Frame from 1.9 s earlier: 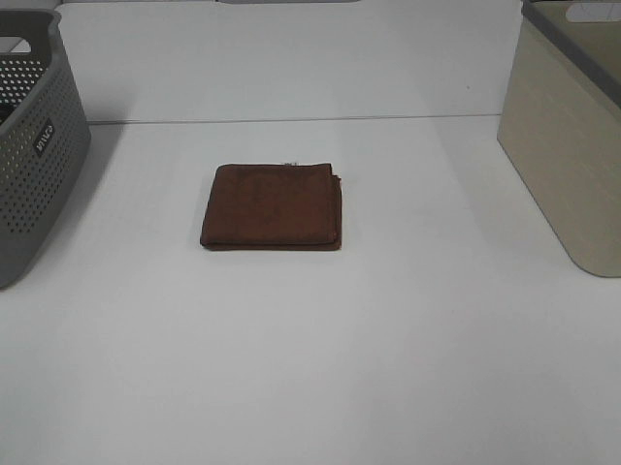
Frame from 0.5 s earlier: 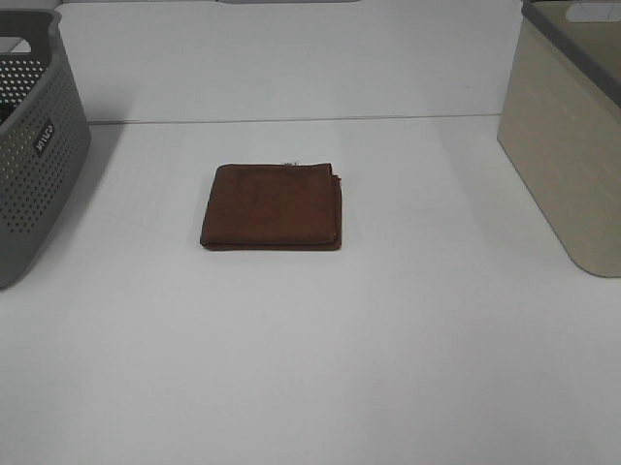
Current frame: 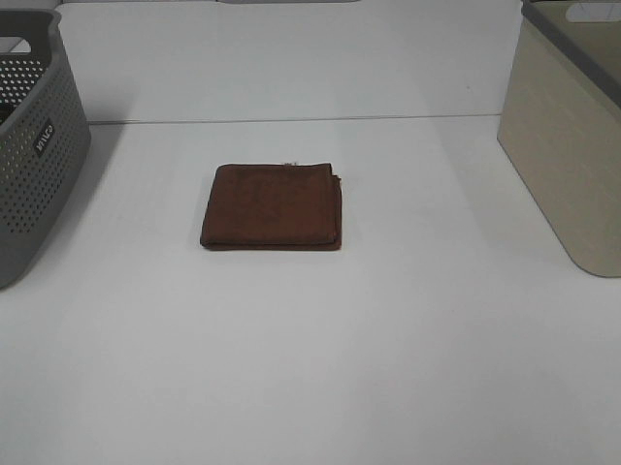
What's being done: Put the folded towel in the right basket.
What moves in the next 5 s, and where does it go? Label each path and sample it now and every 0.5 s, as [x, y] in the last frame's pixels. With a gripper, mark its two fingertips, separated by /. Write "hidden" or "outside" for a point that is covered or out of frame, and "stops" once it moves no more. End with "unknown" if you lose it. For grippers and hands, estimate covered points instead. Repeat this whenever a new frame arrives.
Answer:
black robot gripper: outside outside outside outside outside outside [572, 31]/[619, 27] [441, 75]/[495, 80] [352, 130]/[402, 147] [336, 166]/[379, 185] [313, 189]/[343, 201]

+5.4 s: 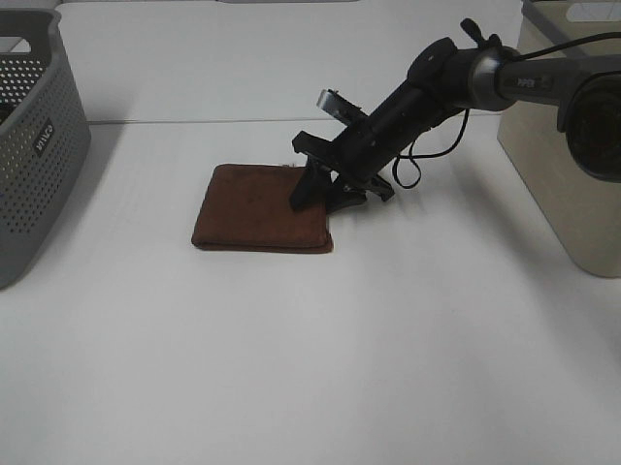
brown folded towel: [265, 208] [304, 165] [372, 106] [512, 13] [566, 37] [608, 56] hidden hidden hidden hidden hidden
black robot gripper: [294, 208]/[313, 214] [315, 151]/[327, 154] [331, 109]/[337, 109] outside outside outside outside outside outside outside outside

